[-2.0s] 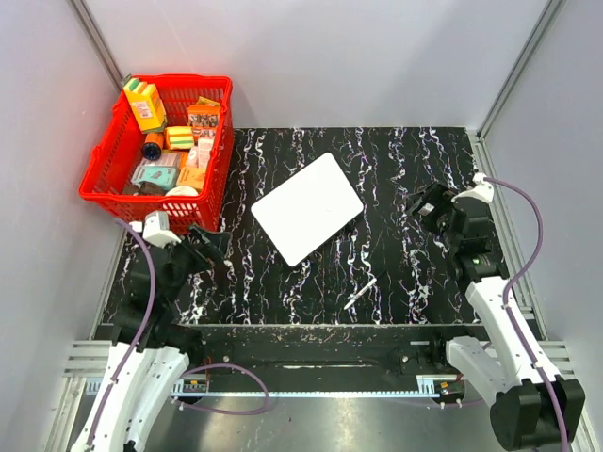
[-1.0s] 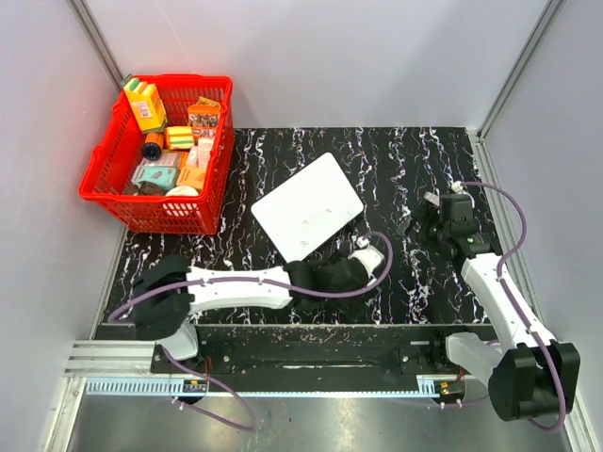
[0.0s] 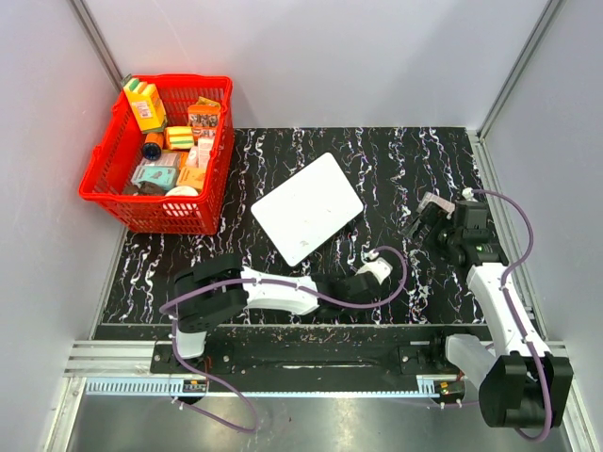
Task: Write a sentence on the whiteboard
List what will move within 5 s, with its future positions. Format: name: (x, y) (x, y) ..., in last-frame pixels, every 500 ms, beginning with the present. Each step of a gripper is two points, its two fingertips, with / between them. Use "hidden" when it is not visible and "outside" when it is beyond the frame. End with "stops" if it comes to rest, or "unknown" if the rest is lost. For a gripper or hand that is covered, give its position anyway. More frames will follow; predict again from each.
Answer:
white marker with black cap: hidden (323, 217) (305, 211) (310, 223) (312, 224) (315, 226) (320, 233) (324, 240) (331, 242) (344, 237) (364, 234)
left gripper: (359, 291)/(364, 297) (327, 250)/(326, 257) (296, 234)/(294, 238) (300, 247)/(298, 251) (305, 250)/(303, 254) (305, 256)/(303, 259) (305, 263)/(303, 267) (305, 269)/(303, 273) (303, 267)/(301, 272) (298, 261)/(296, 266) (305, 256)/(303, 268)
right gripper: (400, 228)/(408, 238) (381, 223)/(387, 232) (338, 228)/(342, 234) (303, 222)/(305, 227) (302, 224)/(304, 228) (306, 227)/(307, 231) (308, 234)/(310, 239) (311, 242)/(312, 247) (318, 243)/(320, 248) (337, 235)/(340, 241) (359, 231)/(362, 237)

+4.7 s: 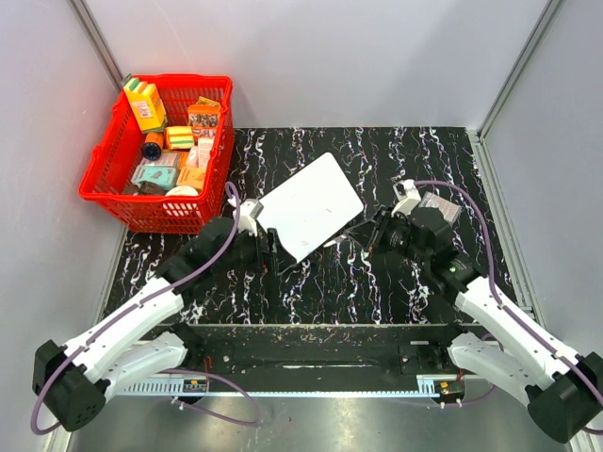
white marker with black cap: (350, 235) (376, 233) (390, 232) (399, 231) stops
left gripper: (296, 258)/(293, 264) (313, 253)/(312, 271) (325, 255)/(324, 276) (335, 256)/(333, 275) (325, 239)/(327, 250) (300, 239)/(302, 248) (286, 242)/(288, 251) (283, 243)/(285, 254) (281, 241)/(283, 252) (283, 240)/(285, 249) (287, 240)/(289, 249)
right gripper: (346, 232)/(349, 237) (371, 231)/(374, 237) (384, 230)/(387, 236) (393, 230)/(396, 235) stops

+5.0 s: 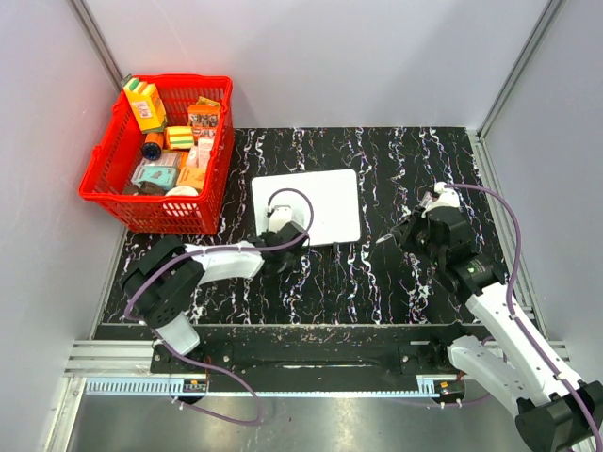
small whiteboard: (306, 209) (325, 232) (335, 242) (342, 249) (349, 255) stops
white marker with black cap: (399, 231) (399, 231) (399, 231) (400, 231) (400, 230) (401, 231) (402, 232) (399, 242) (391, 263) (390, 250) (387, 239)
left gripper: (287, 241)/(289, 250) (306, 264)/(308, 274) (314, 275)/(316, 285) (319, 283)/(321, 292) (324, 290)/(326, 300) (329, 294)/(331, 304) (335, 297)/(336, 310) (332, 302)/(330, 318) (312, 294)/(310, 299) (293, 264)/(291, 268) (282, 247)/(280, 251)
right gripper: (391, 230)/(394, 235) (392, 230)/(395, 235) (393, 229)/(395, 235) (394, 228)/(396, 234) (395, 227)/(397, 233) (395, 228)/(397, 234) (396, 229)/(398, 235) (394, 239)/(395, 245) (388, 259)/(389, 265) (386, 246)/(388, 252) (382, 236)/(384, 241)

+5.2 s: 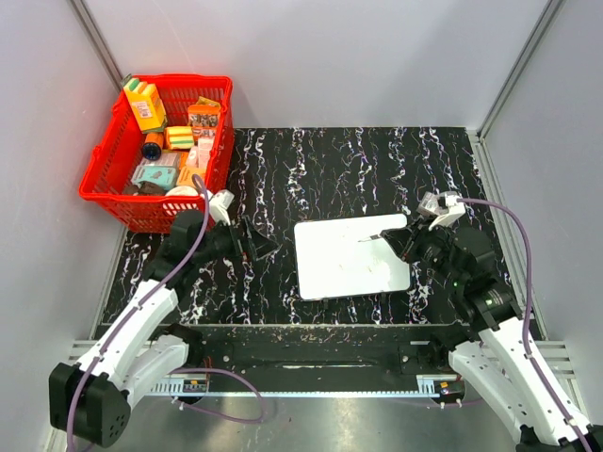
white marker with black cap: (383, 235) (375, 231) (360, 234) (355, 227) (356, 226) (356, 225) (355, 224) (354, 222) (349, 220) (341, 228) (333, 236)
left gripper: (279, 244)/(277, 249) (285, 243)/(284, 247) (295, 244)/(293, 248) (305, 240)/(304, 244) (306, 240)/(305, 243) (306, 239)/(305, 243) (303, 242)/(302, 246) (300, 245)/(299, 249) (299, 247)/(298, 250) stops
right gripper: (380, 233)/(382, 237) (371, 227)/(373, 233) (355, 230)/(357, 235) (352, 224)/(353, 229) (351, 223)/(353, 228) (351, 222)/(353, 227) (350, 221)/(352, 226) (348, 219)/(350, 225) (343, 217)/(345, 223) (336, 226)/(338, 230) (327, 234)/(329, 239)

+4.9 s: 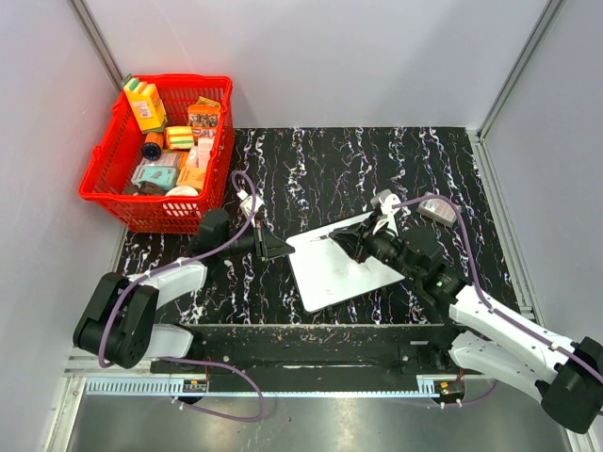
white marker with black cap: (334, 235) (327, 240) (328, 236) (327, 234) (325, 234) (322, 234) (320, 240) (325, 241) (329, 237) stops
right gripper: (328, 234)/(330, 238) (320, 238)/(322, 243) (320, 234)/(321, 239) (318, 233)/(319, 238) (315, 233)/(317, 238) (313, 233)/(315, 238) (312, 238)/(314, 243) (316, 239)/(318, 244) (322, 234)/(323, 239) stops

